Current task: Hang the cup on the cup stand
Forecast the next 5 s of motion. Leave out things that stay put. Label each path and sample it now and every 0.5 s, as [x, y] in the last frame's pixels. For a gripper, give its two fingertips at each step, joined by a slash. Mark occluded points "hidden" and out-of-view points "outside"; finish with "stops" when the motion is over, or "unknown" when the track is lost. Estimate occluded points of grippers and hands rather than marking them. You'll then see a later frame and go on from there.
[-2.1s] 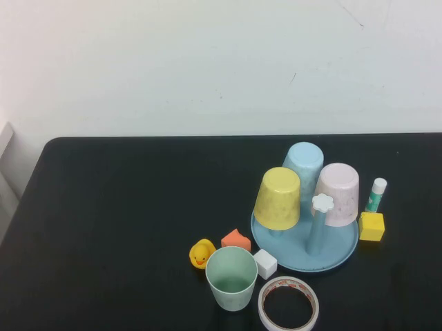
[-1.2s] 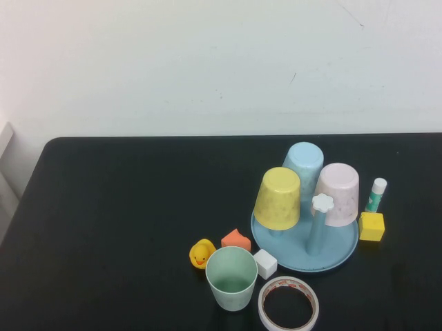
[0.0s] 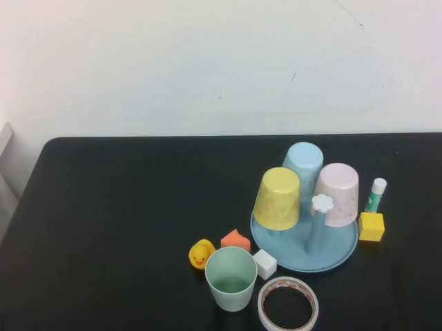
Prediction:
light green cup: [231, 278] [231, 278] [231, 278] [231, 278] [231, 278] [233, 282] [220, 237] [184, 290] [168, 181] [209, 181] [241, 181]
robot's left gripper: outside [17, 272]/[18, 272] [113, 245]/[113, 245] [202, 242]/[224, 256] [217, 265]/[244, 278] [236, 280]/[237, 280] [224, 234]/[224, 234] [173, 273]/[173, 273] [143, 166]/[144, 167] [196, 140]/[196, 140] [210, 156]/[211, 156]
robot's right gripper: outside outside outside outside outside outside outside outside outside outside [366, 200]/[365, 229]

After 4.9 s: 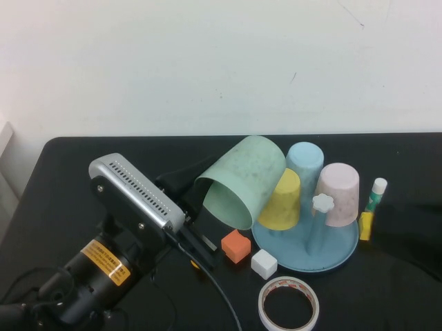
light green cup: [242, 181] [240, 181] [238, 178] [237, 176] [247, 161] [278, 130] [312, 170] [348, 163] [334, 179] [328, 196] [322, 212]
robot's left gripper: [210, 156]/[211, 156] [209, 155]/[210, 156] [207, 154]/[207, 154] [206, 153]/[207, 154] [193, 147]/[199, 150] [175, 181]/[199, 198] [134, 271]/[139, 274] [136, 274]/[136, 274] [136, 273]/[136, 274] stops
robot's right gripper: [376, 217]/[374, 234] [314, 160]/[327, 201] [243, 144]/[262, 189] [228, 133]/[248, 176] [229, 137]/[248, 169] [264, 105]/[290, 122] [293, 169]/[316, 134] [325, 158]/[358, 133] [313, 173]/[345, 154] [303, 190]/[332, 168] [302, 192]/[333, 169]

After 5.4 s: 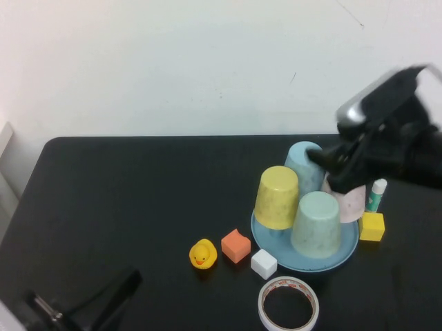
robot's left gripper: [123, 263]/[123, 263] [99, 260]/[100, 260] [123, 273]/[123, 273] [127, 276]/[127, 276] [127, 276]/[127, 276] [128, 279]/[128, 279] [128, 279]/[128, 279] [129, 281]/[129, 281] [129, 281]/[129, 281] [131, 288]/[131, 288] [45, 255]/[45, 255]
robot's right gripper: [313, 152]/[340, 131] [402, 146]/[402, 146] outside outside outside outside outside outside stops

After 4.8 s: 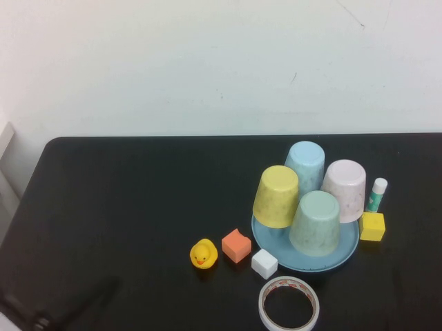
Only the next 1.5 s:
robot's left gripper: [104, 271]/[104, 271] outside outside outside

